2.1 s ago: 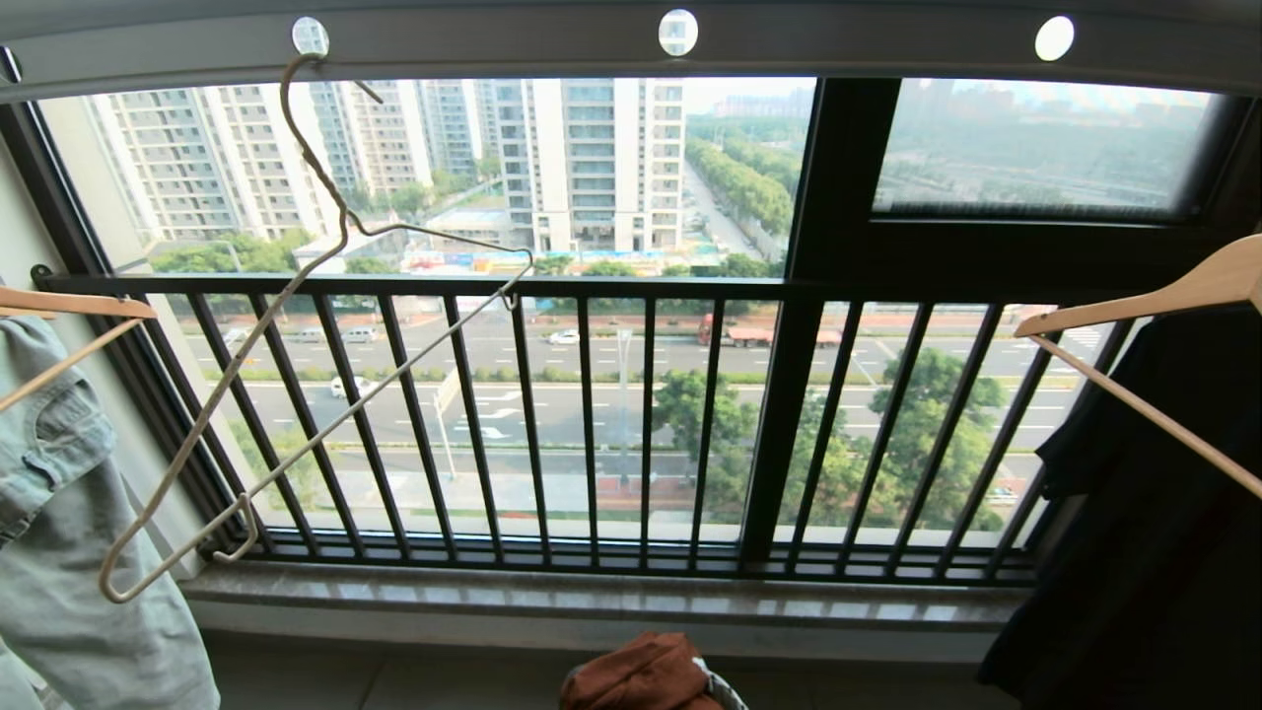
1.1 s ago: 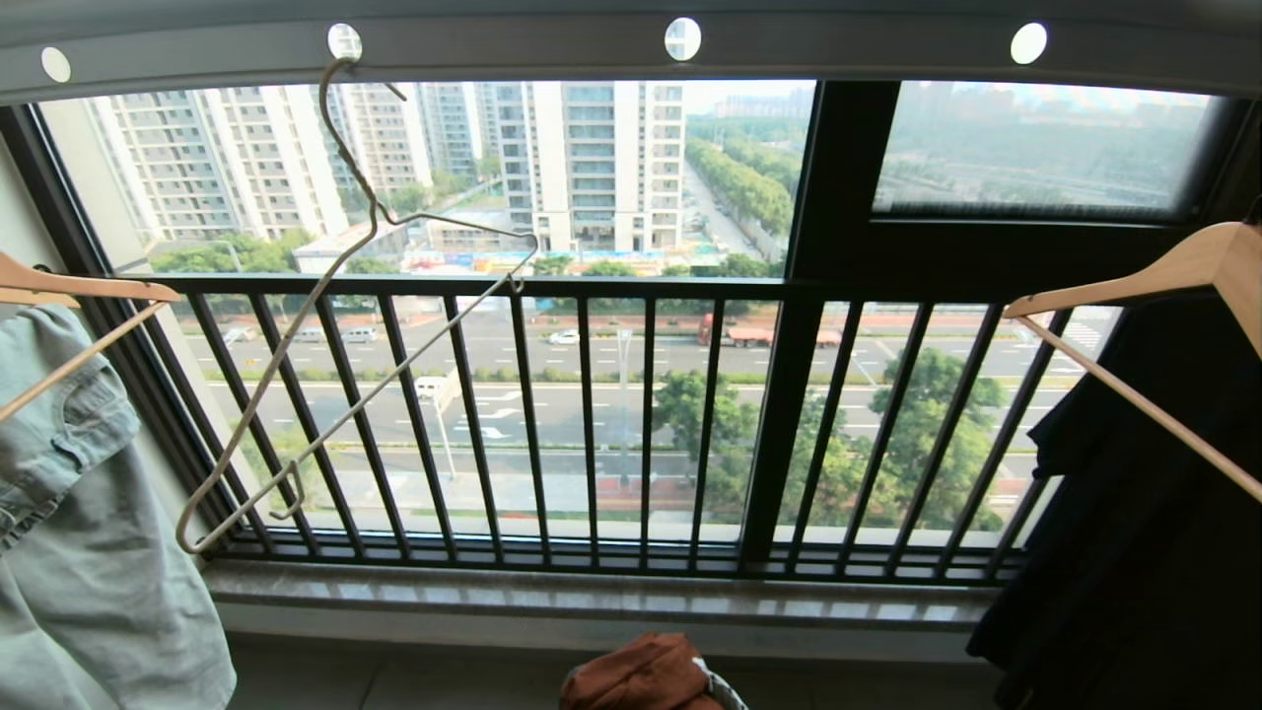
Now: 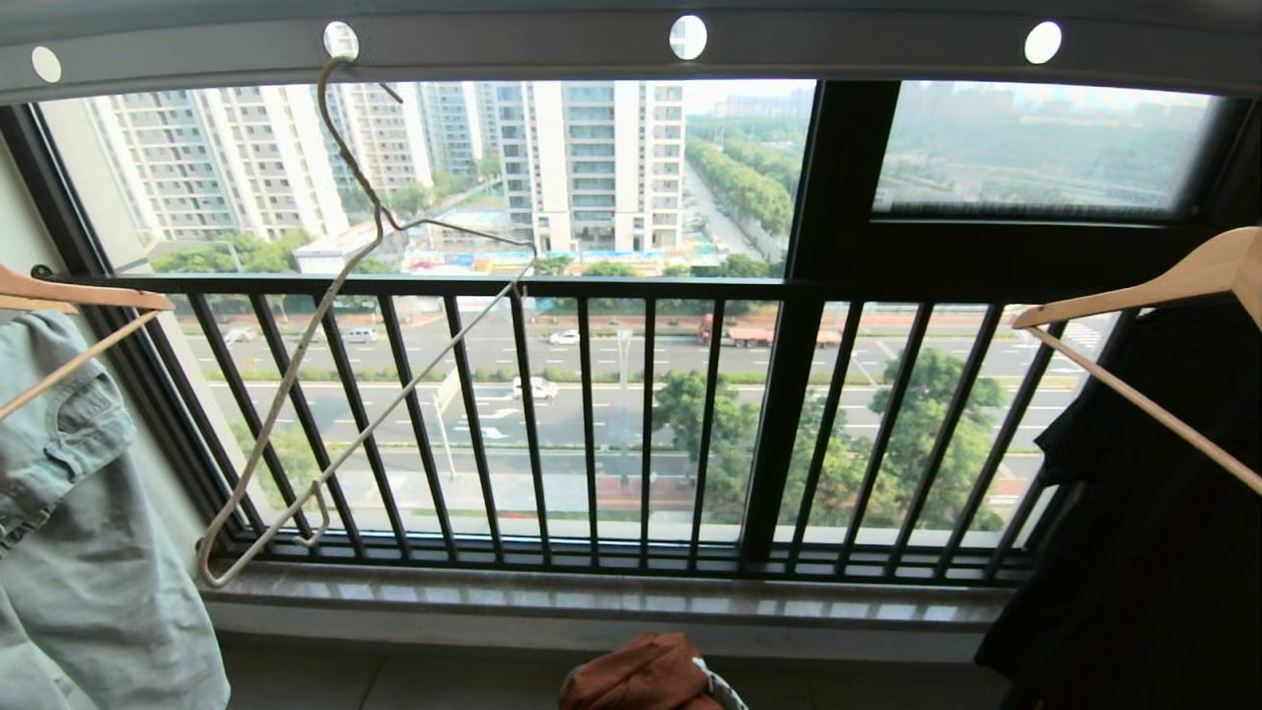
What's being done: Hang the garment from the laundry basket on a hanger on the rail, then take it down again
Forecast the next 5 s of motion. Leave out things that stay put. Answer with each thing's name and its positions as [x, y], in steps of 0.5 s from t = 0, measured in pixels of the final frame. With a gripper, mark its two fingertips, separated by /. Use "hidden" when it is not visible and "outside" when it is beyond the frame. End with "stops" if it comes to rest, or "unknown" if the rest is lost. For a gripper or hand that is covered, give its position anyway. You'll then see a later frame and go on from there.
cream wire hanger: [355, 325] [317, 340] [335, 339] [345, 333] [360, 323] [363, 327] [328, 334] [330, 338] [318, 324] [283, 327] [249, 314]
robot's left gripper: outside outside/[1, 418] [74, 319]/[178, 333] [168, 303]/[287, 323] [239, 280]/[361, 298] [270, 301]/[390, 321] [287, 315]/[406, 337] [292, 332]/[386, 350] [319, 360]/[327, 362] [278, 353]/[287, 354] [254, 339]/[263, 340]

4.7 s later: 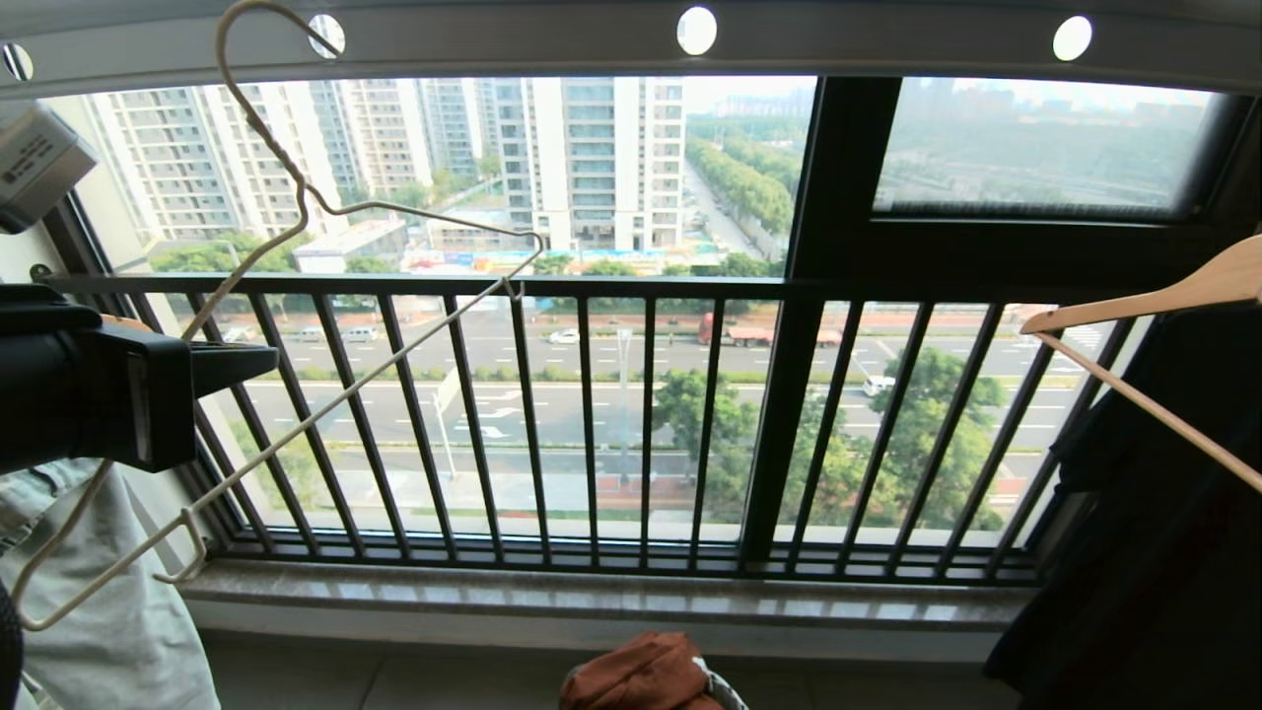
cream wire hanger: [270, 321] [230, 307] [189, 331] [269, 424] [381, 518] [438, 556] [459, 562] [469, 556] stops
robot's left gripper: [266, 347]/[275, 349] [233, 327]/[243, 329] [164, 354]/[174, 356] [235, 456]/[243, 460] [365, 546]/[370, 552] [425, 573]/[429, 579] [448, 566]/[452, 572] [465, 557]/[469, 563] stops

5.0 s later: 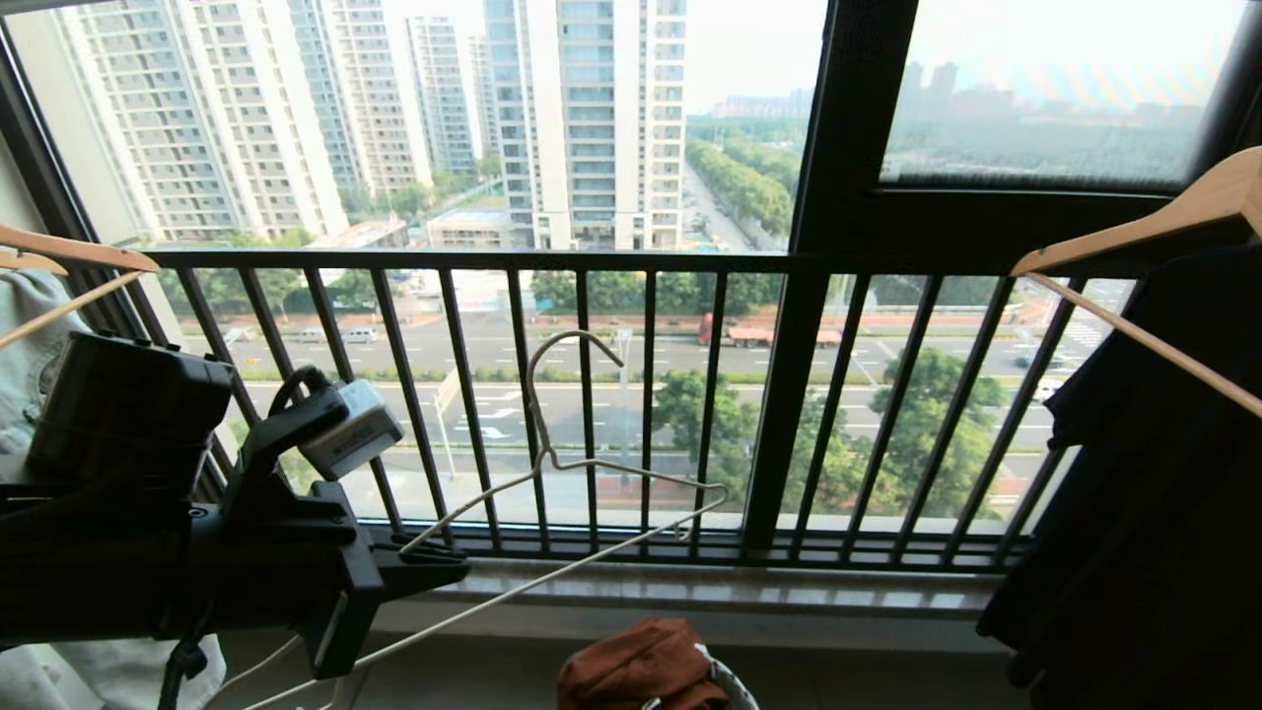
cream wire hanger: [467, 550] [464, 546] [463, 544] [463, 544] [462, 543] [461, 542] [461, 540] [461, 538] [460, 537] [454, 530] [445, 518]
brown drawstring shorts: [641, 690] [641, 683] [643, 669] [643, 650] [645, 633] [647, 613] [647, 601] [647, 600] [647, 597] [647, 589] [647, 578]

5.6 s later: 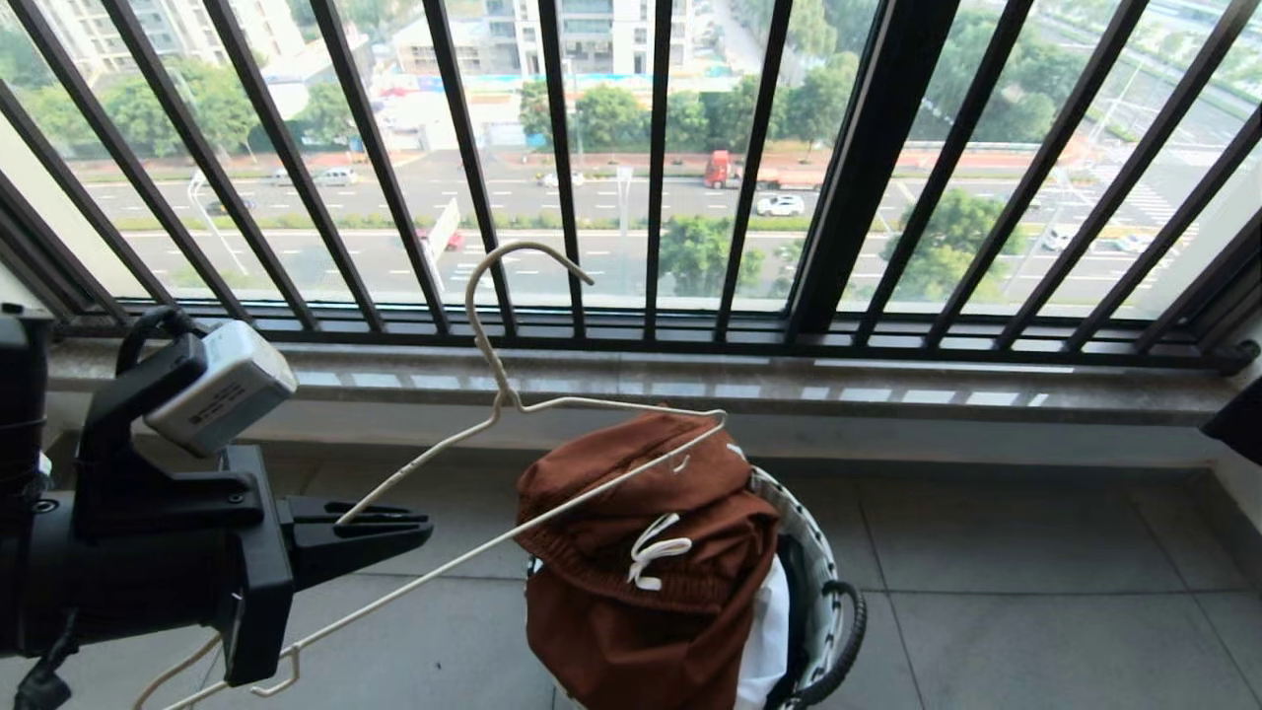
cream wire hanger: [434, 505] [415, 477] [404, 463] [384, 427] [341, 386] [299, 344] [265, 306] [220, 262] [178, 222] [159, 204] [146, 191]
robot's left gripper: [423, 517]/[427, 524] [400, 505]/[404, 512] [392, 500]/[396, 508] [365, 480]/[369, 489] [324, 436]/[329, 443] [286, 397]/[292, 403] [272, 370]/[278, 376] [214, 311]/[220, 315] [173, 275]/[180, 278] [149, 259]/[156, 262] [124, 251]/[131, 255]
robot's right gripper: outside outside outside outside outside [1243, 494]/[1245, 493] [964, 408]/[965, 408] [755, 424]/[757, 423] [628, 467]/[629, 465] [566, 541]/[567, 539] [505, 617]/[537, 580]

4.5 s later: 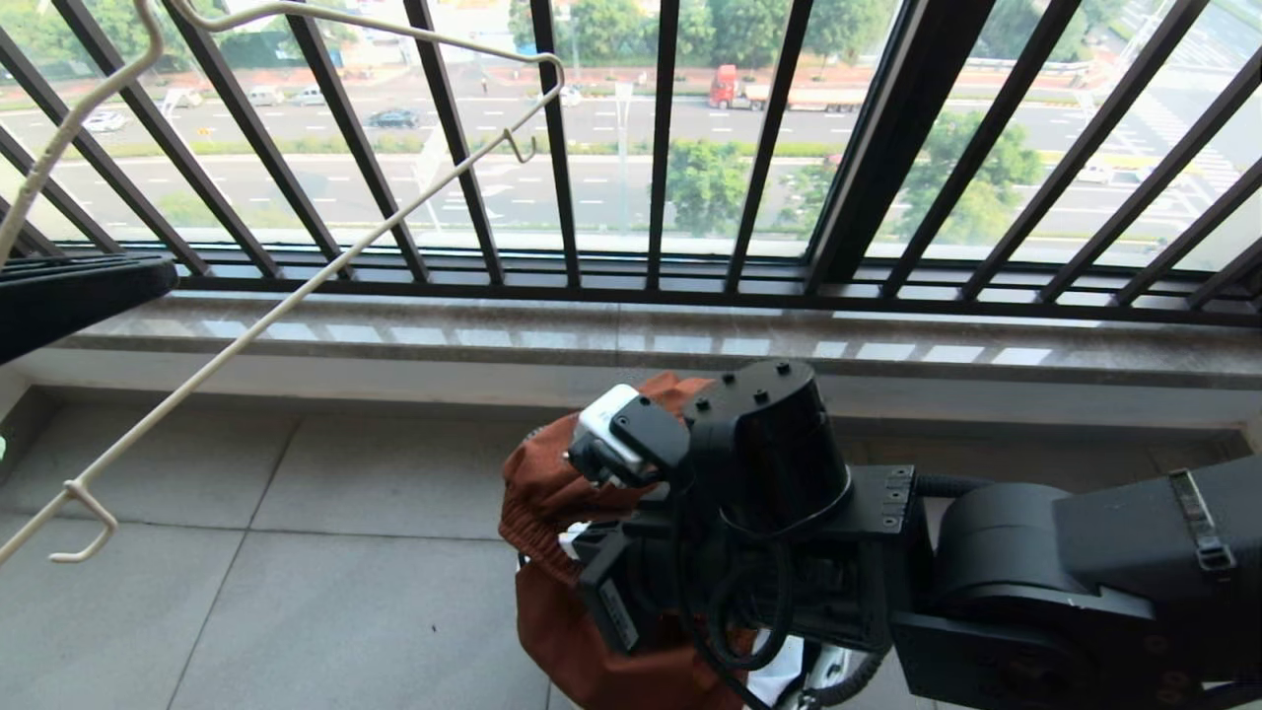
cream wire hanger: [158, 203] [145, 190] [130, 174] [119, 163] [111, 155] [102, 148] [99, 144] [95, 141] [85, 132] [72, 123] [67, 119]
robot's left gripper: [148, 258]/[155, 262] [122, 251]/[129, 254] [94, 238]/[101, 242] [63, 220]/[70, 223] [50, 214]/[56, 217] [39, 211]/[46, 214] [35, 210]/[41, 213] [27, 207]/[33, 211] [18, 204]/[24, 207] outside outside
robot's right gripper: [563, 546]/[565, 544] [502, 619]/[538, 577] [479, 604]/[546, 527] [497, 593]/[562, 504] [532, 557]/[597, 473] [566, 494]/[637, 416] [548, 469]/[624, 392] [540, 494]/[612, 416] [551, 527]/[618, 444] [546, 505]/[612, 425] [566, 482]/[592, 450]

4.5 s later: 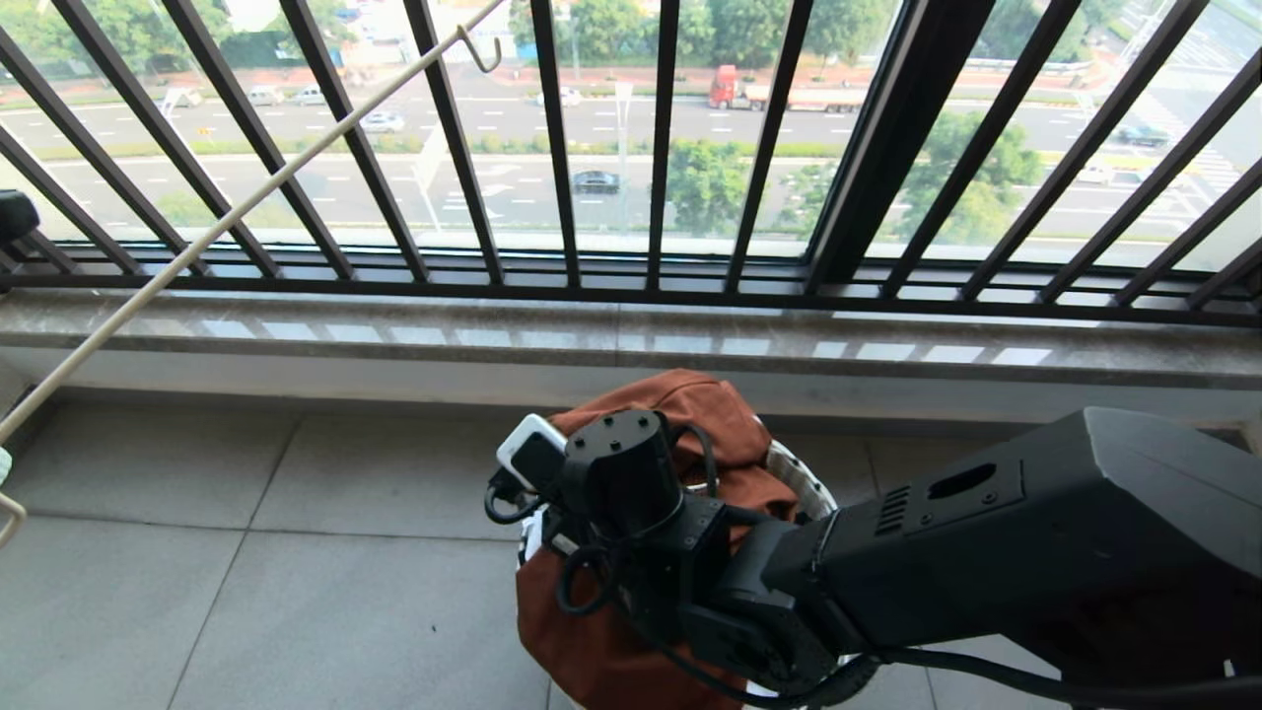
cream wire hanger: [71, 122] [66, 119] [62, 115] [64, 117] [84, 134] [122, 163] [159, 183] [164, 165] [165, 151] stops
brown drawstring shorts: [651, 544] [651, 544] [651, 544] [651, 532] [659, 495] [675, 465] [686, 465] [692, 470] [691, 478] [689, 485] [685, 492]
robot's left gripper: outside outside outside outside outside/[5, 199] [81, 224]/[87, 227] [162, 255]/[169, 257] [146, 191]/[151, 191] [153, 196]/[159, 196] stops
robot's right gripper: [546, 503]/[611, 425] [568, 479]/[591, 452] [581, 430]/[583, 428] [609, 363]/[612, 360] [653, 249]/[658, 247] [722, 182]/[727, 181] [790, 196]/[794, 195] [786, 209]/[791, 208] [776, 223]/[780, 222] [769, 237]/[773, 236] [757, 245]/[761, 244]

